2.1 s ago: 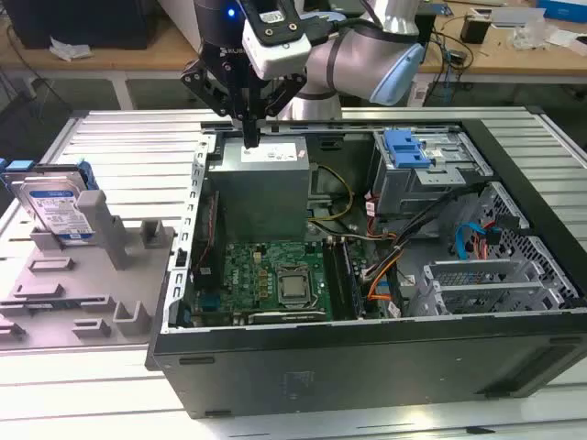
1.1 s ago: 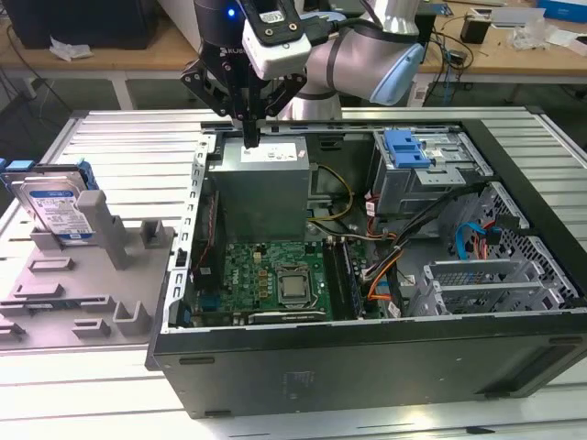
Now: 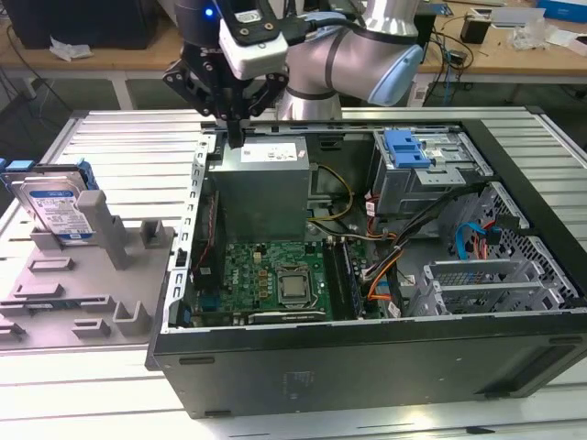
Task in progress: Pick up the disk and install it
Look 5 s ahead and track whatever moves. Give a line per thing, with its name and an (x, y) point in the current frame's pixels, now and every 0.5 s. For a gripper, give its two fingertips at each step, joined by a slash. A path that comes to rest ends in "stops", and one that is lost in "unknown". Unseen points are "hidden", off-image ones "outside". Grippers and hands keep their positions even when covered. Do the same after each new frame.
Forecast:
gripper: (239, 145)/(239, 145) (225, 144)/(224, 144) (211, 142)/(210, 142) (187, 138)/(187, 138) (173, 136)/(172, 136) (159, 134)/(158, 134) (144, 132)/(144, 132) (128, 130)/(127, 130) (115, 128)/(115, 128) (101, 126)/(101, 126) (87, 125)/(86, 125)

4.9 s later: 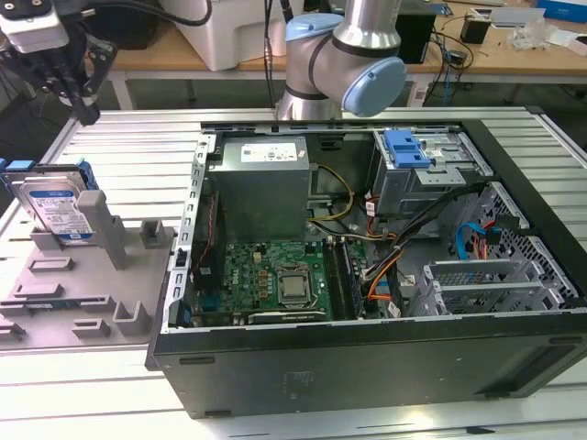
gripper: (90, 125)/(89, 125) (74, 124)/(73, 124) (50, 123)/(50, 123) (34, 122)/(34, 122) (22, 121)/(22, 121) stops

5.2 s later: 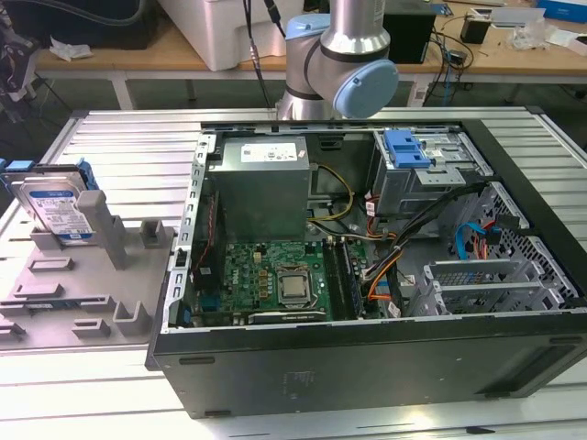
gripper: (21, 122)/(20, 122) (20, 122)/(18, 122) (31, 123)/(5, 123) (35, 122)/outside (35, 122)/outside (34, 121)/outside (33, 121)/outside (33, 120)/outside (33, 119)/outside stops

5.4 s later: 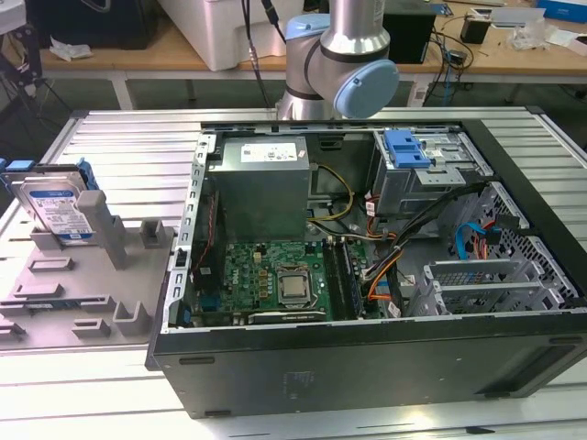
gripper: (30, 117)/outside (28, 117)/outside (26, 117)/outside (24, 117)/outside (23, 118)/outside (21, 118)/outside (19, 119)/outside (19, 120)/outside (18, 120)/outside (15, 120)/outside (14, 123)/outside

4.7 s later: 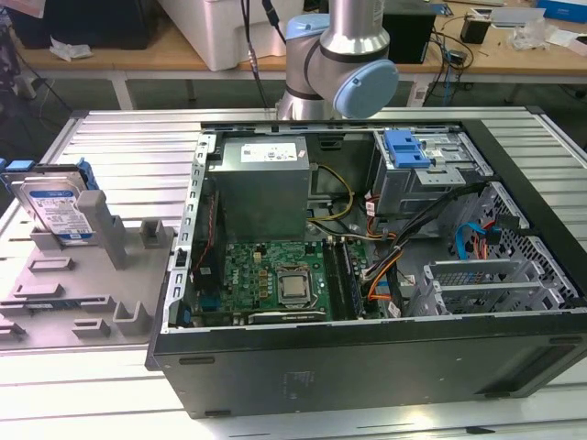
gripper: (14, 121)/outside (13, 124)/outside (12, 129)/(0, 150) (12, 131)/outside (14, 134)/outside (16, 137)/outside (17, 140)/outside (19, 143)/(0, 165) stops

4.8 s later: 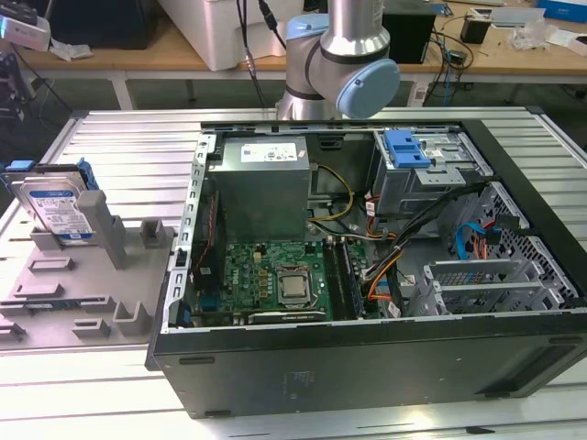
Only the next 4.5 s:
gripper: (20, 147)/(2, 168) (20, 147)/(3, 169) (21, 149)/(4, 171) (22, 152)/(6, 174) (24, 155)/(8, 177) (25, 157)/(10, 179) (26, 160)/(10, 182) (26, 163)/(11, 185) (27, 166)/(12, 188) (28, 168)/(14, 190)

